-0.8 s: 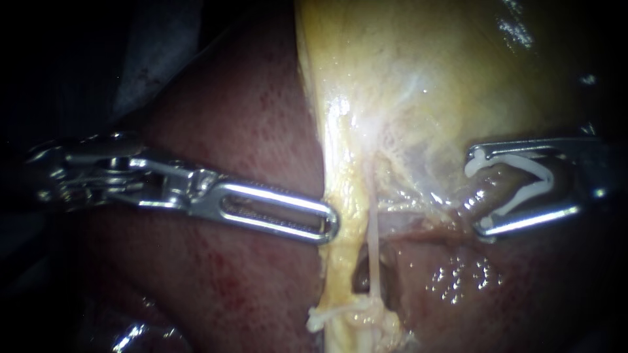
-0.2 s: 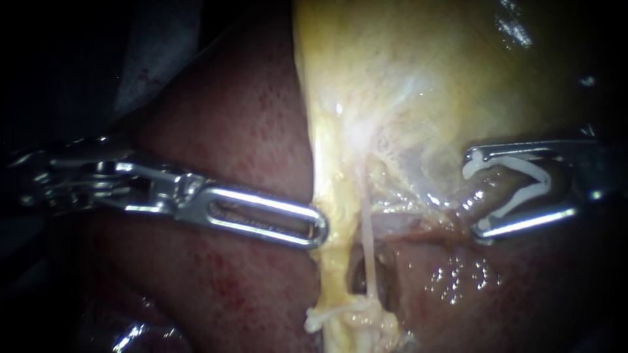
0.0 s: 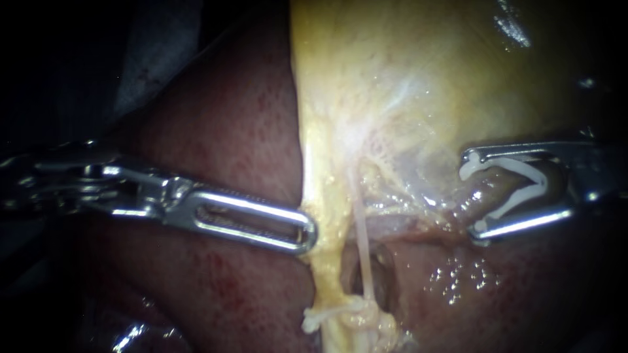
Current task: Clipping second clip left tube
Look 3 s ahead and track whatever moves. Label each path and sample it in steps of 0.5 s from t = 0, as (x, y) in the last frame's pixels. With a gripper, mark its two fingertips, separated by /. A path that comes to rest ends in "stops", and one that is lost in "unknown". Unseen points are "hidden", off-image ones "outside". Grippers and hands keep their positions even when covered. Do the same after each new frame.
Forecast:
white surgical clip: (507, 188) (465, 214) (399, 257) (369, 284) (350, 292) (336, 298) (322, 303)
left gripper: (317, 235)/(315, 227) (309, 237)/(306, 229) stops
right gripper: (462, 155)/(470, 236) (421, 179)/(426, 259) (359, 225)/(362, 298) (335, 256)/(336, 327) (326, 265)/(308, 333) (305, 282)/(298, 324) (285, 300)/(287, 315)

